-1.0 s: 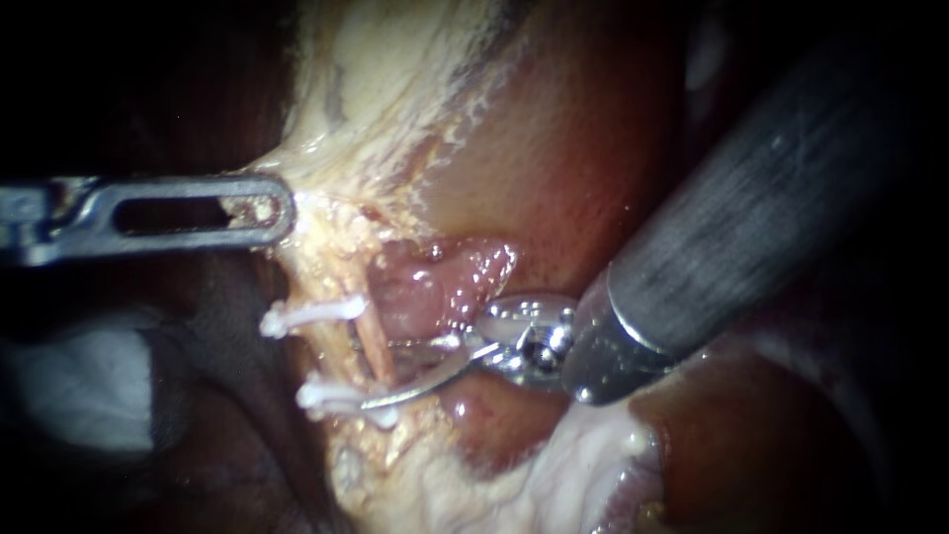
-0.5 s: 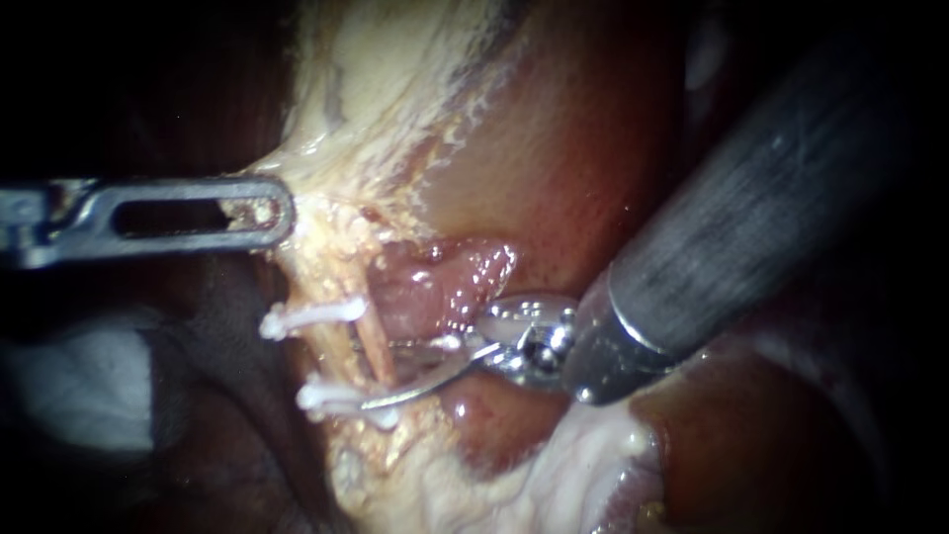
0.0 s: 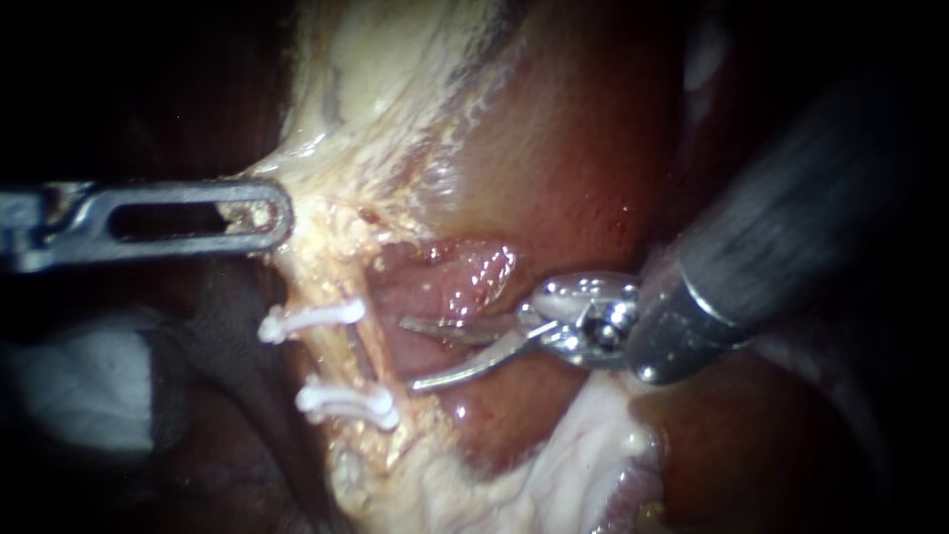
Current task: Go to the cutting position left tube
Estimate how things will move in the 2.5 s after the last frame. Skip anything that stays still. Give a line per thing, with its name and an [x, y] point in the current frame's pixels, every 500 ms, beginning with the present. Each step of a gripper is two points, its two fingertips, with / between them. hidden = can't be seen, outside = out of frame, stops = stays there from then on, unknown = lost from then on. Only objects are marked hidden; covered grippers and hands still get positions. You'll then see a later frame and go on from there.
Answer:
right gripper: [411, 387]/[399, 322] [389, 403]/[377, 337] [351, 414]/[348, 355] [311, 421]/[311, 357] [279, 421]/[280, 354] [247, 410]/[247, 345]

